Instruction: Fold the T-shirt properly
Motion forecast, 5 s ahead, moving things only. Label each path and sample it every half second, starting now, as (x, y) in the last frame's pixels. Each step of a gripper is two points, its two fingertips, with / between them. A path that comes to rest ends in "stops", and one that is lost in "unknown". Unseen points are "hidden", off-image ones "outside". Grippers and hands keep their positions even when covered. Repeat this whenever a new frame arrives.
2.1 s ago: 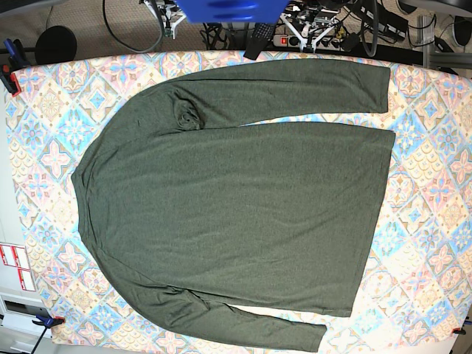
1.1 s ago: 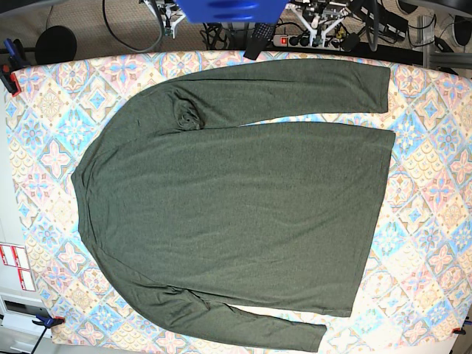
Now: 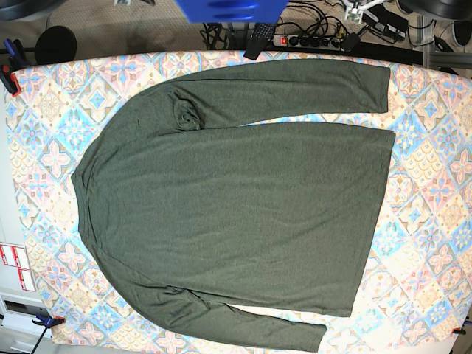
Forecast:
robot's left gripper: (350, 5)/(349, 4) (352, 35)/(350, 35) (389, 74)/(381, 75) (391, 71)/(379, 75) (376, 73)/(365, 77) (365, 76)/(363, 76) (375, 76)/(374, 77) stops
robot's right gripper: outside (109, 20)/(109, 20) (104, 36)/(104, 36) (106, 37)/(105, 37) (106, 38)/(106, 38) (105, 45)/(104, 45) (111, 82)/(100, 80) (113, 127)/(102, 124) (122, 123)/(112, 120) (111, 125)/(101, 122) (134, 132)/(125, 129)

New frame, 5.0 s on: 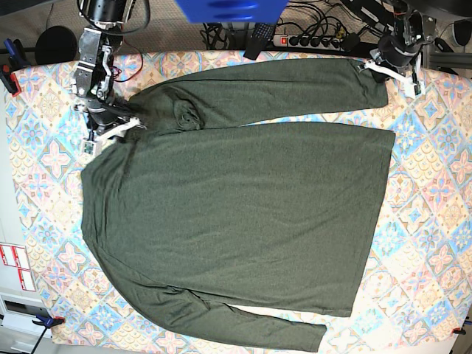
dark green long-sleeved T-shirt: (231, 201) (231, 201) (232, 201) (231, 211) (230, 217) (229, 217) (229, 218) (229, 218) (229, 218) (229, 220) (228, 226)
robot's left gripper: (374, 75)/(373, 75) (375, 81)/(373, 81) (391, 95)/(390, 95) (399, 161)/(397, 162) (396, 175)/(394, 176) (390, 167)/(389, 168) (390, 151)/(381, 156) (398, 127)/(389, 133) (379, 132)/(370, 137) (372, 138)/(371, 139) (382, 172)/(380, 172)
robot's right gripper: (134, 132)/(125, 129) (128, 127)/(128, 126) (110, 113)/(109, 113) (109, 117)/(109, 116) (108, 134)/(107, 134) (105, 156)/(105, 155) (105, 158)/(104, 157) (108, 152)/(107, 152) (108, 152)/(107, 151) (108, 152)/(107, 151) (108, 156)/(107, 156)

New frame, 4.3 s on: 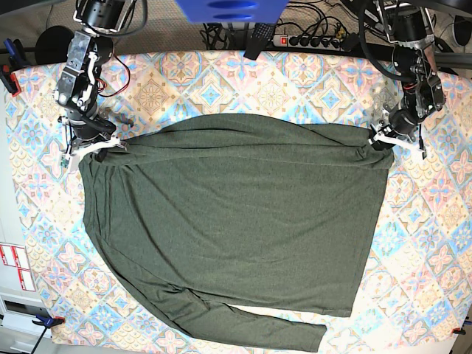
dark green long-sleeved T-shirt: (229, 218) (229, 224) (228, 229) (227, 235) (230, 244) (230, 248) stops
robot's left gripper: (378, 134)/(369, 140) (379, 141)/(377, 142) (384, 196)/(383, 197) (379, 218)/(378, 219) (384, 219)/(383, 220) (385, 227)/(384, 228) (377, 229)/(376, 230) (385, 204)/(371, 216) (381, 195)/(368, 206) (378, 181)/(366, 193) (362, 197)/(351, 207)
robot's right gripper: (108, 152)/(107, 151) (108, 152)/(107, 151) (107, 169)/(107, 169) (111, 187)/(111, 187) (98, 195)/(98, 194) (96, 208)/(95, 208) (104, 204)/(103, 204) (107, 186)/(101, 181) (104, 189)/(95, 181) (104, 188)/(95, 180) (103, 178)/(94, 171)

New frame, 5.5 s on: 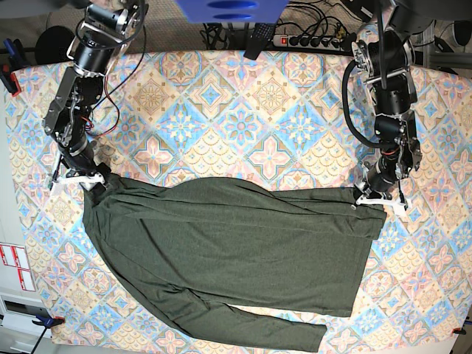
dark green long-sleeved T-shirt: (231, 249) (230, 242) (230, 236) (229, 220) (230, 194) (231, 170) (232, 155) stops
robot's left gripper: (356, 197)/(355, 198) (356, 195)/(355, 196) (357, 193)/(357, 193) (375, 168)/(375, 169) (386, 121)/(385, 121) (388, 85)/(388, 85) (388, 71)/(387, 71) (387, 69)/(379, 73) (403, 72)/(394, 76) (408, 117)/(398, 121) (412, 173)/(403, 178)
robot's right gripper: (112, 184)/(102, 174) (120, 186)/(113, 174) (114, 182)/(113, 181) (96, 157)/(95, 156) (92, 123)/(91, 122) (94, 96)/(93, 95) (93, 87)/(92, 86) (96, 89)/(88, 81) (75, 91)/(67, 82) (66, 92)/(58, 83) (86, 153)/(76, 146)

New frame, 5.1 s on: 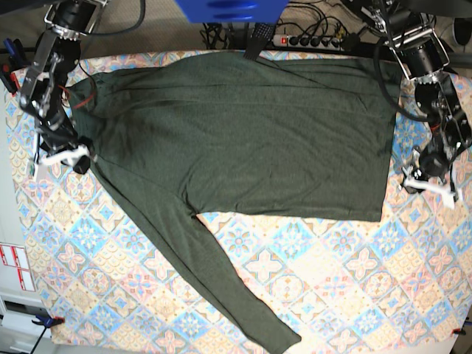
dark green long-sleeved T-shirt: (232, 151) (232, 151) (232, 151) (232, 151) (232, 151) (231, 150) (231, 147) (231, 146) (231, 144) (231, 135) (229, 127)
robot's left gripper: (411, 181)/(402, 187) (388, 200)/(379, 204) (383, 200)/(372, 205) (376, 197)/(355, 204) (355, 189)/(354, 190) (356, 178)/(354, 178) (369, 166)/(367, 166) (372, 165)/(370, 165) (379, 169)/(377, 170) (393, 160)/(392, 160) (404, 135)/(402, 136)
robot's right gripper: (93, 163)/(82, 157) (109, 182)/(98, 175) (109, 180)/(98, 174) (110, 179)/(98, 173) (109, 179)/(98, 173) (119, 186)/(105, 185) (123, 190)/(110, 191) (129, 189)/(116, 191) (122, 174)/(121, 174) (101, 163)/(100, 163) (105, 136)/(104, 137)

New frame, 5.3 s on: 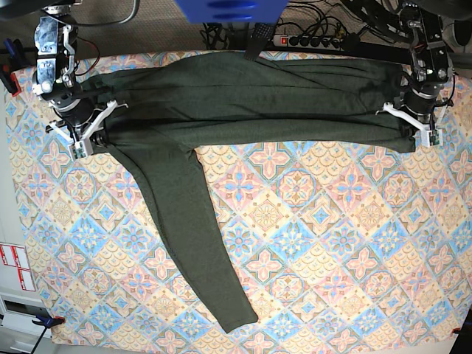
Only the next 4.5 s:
robot's left gripper: (403, 130)/(401, 130) (391, 114)/(390, 115) (388, 108)/(376, 109) (405, 121)/(394, 124) (400, 124)/(376, 129) (402, 132)/(377, 136) (401, 140)/(376, 145) stops
robot's right gripper: (105, 133)/(104, 133) (106, 123)/(105, 123) (110, 113)/(99, 115) (134, 169)/(123, 172) (161, 207)/(147, 212) (159, 193)/(146, 196) (163, 194)/(162, 194) (179, 183)/(179, 183) (193, 128)/(192, 129) (180, 173)/(166, 179)

